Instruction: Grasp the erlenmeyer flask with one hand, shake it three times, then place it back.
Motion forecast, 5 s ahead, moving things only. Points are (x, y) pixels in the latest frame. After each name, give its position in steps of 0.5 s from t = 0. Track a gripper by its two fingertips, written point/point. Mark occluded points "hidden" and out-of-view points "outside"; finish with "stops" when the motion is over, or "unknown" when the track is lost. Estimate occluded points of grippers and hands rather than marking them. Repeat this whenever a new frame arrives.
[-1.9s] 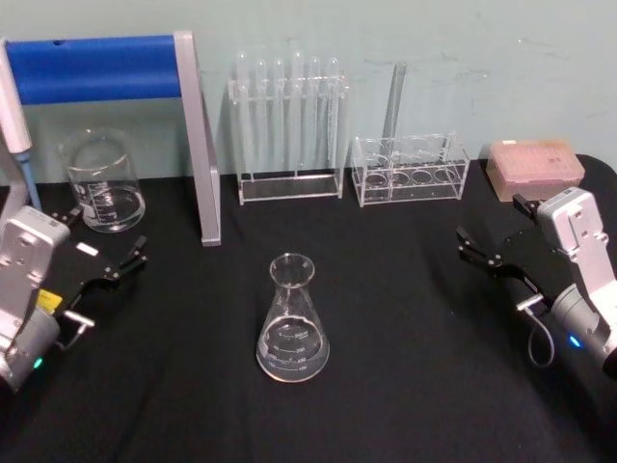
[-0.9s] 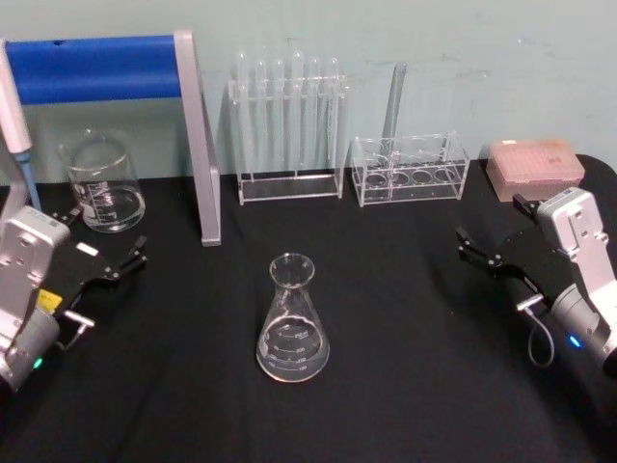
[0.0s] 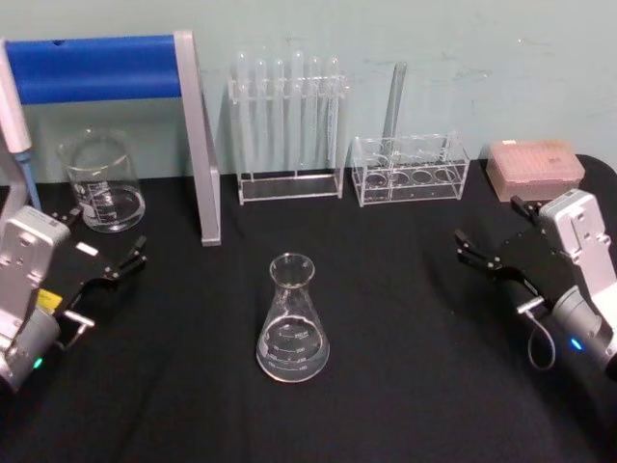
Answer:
robot's right gripper: (462, 233)/(515, 201) (447, 249)/(500, 215) (415, 273)/(464, 235) (377, 307)/(421, 264) (339, 327)/(377, 278) (307, 320)/(343, 269) (285, 310)/(321, 260) (274, 304)/(309, 256) (269, 300)/(305, 253) (269, 300)/(305, 253) (273, 293)/(299, 258)

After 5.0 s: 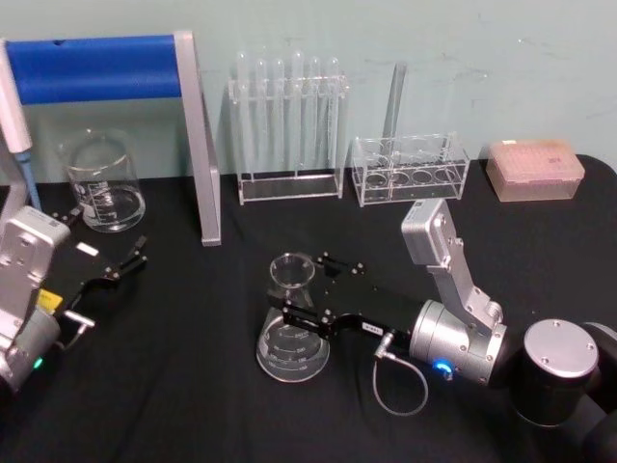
glass erlenmeyer flask: (292, 322) (303, 310) (317, 293) (344, 257) (366, 229) (367, 231) (349, 242) (304, 267) (256, 304) (247, 312) (316, 259)
robot's right gripper: (273, 293)/(299, 258) (279, 286)/(295, 265) (303, 258)/(321, 237) (337, 210)/(359, 191) (352, 193)/(375, 175) (354, 195)/(377, 178) (344, 202)/(367, 184) (287, 231)/(309, 210) (230, 271)/(251, 245) (213, 289)/(233, 261) (298, 221)/(321, 201)

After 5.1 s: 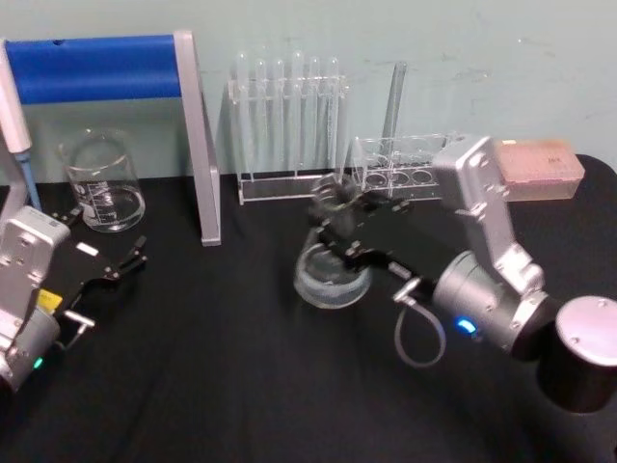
glass erlenmeyer flask: (334, 246) (350, 237) (367, 228) (335, 242) (272, 278) (249, 299) (319, 246) (399, 205) (414, 202) (335, 234) (290, 268)
robot's right gripper: (320, 208)/(343, 189) (410, 170)/(435, 156) (422, 167)/(448, 155) (319, 206)/(342, 188) (249, 244)/(271, 220) (224, 265)/(245, 239) (302, 208)/(325, 188) (390, 166)/(415, 151) (404, 164)/(430, 150) (318, 198)/(342, 179) (249, 244)/(270, 221)

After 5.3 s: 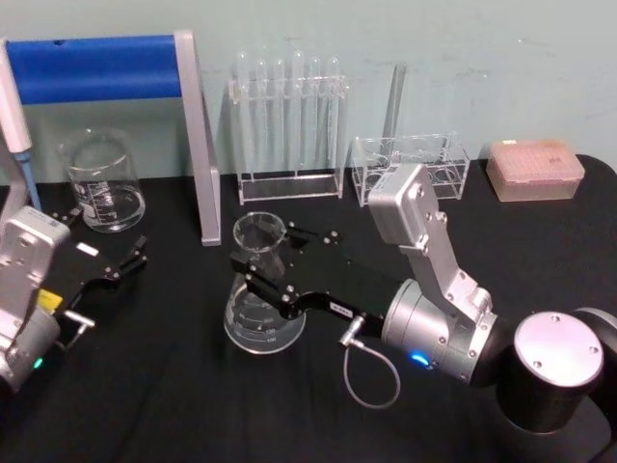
glass erlenmeyer flask: (263, 287) (329, 255) (395, 223) (442, 199) (378, 219) (334, 236) (322, 250) (316, 269) (310, 291) (309, 301) (308, 304)
robot's right gripper: (240, 254)/(261, 229) (304, 211)/(327, 191) (402, 169)/(427, 155) (434, 160)/(460, 148) (365, 178)/(390, 162) (308, 205)/(331, 186) (308, 210)/(330, 191) (301, 235)/(323, 217) (294, 256)/(315, 238) (293, 267)/(313, 248) (293, 272)/(313, 254)

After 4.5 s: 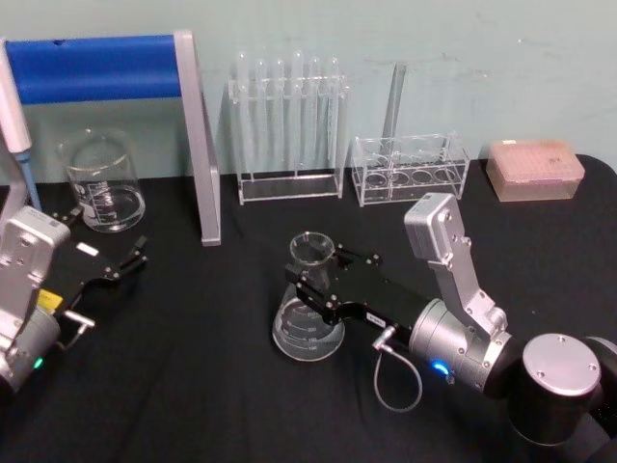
glass erlenmeyer flask: (309, 301) (308, 304) (307, 307) (305, 310) stops
robot's right gripper: (293, 267)/(313, 248) (293, 272)/(313, 254) (293, 272)/(313, 254) (285, 279)/(321, 246) (281, 283)/(326, 243) (309, 311)/(347, 265) (366, 294)/(406, 252) (405, 224)/(460, 202) (419, 212)/(477, 197) stops

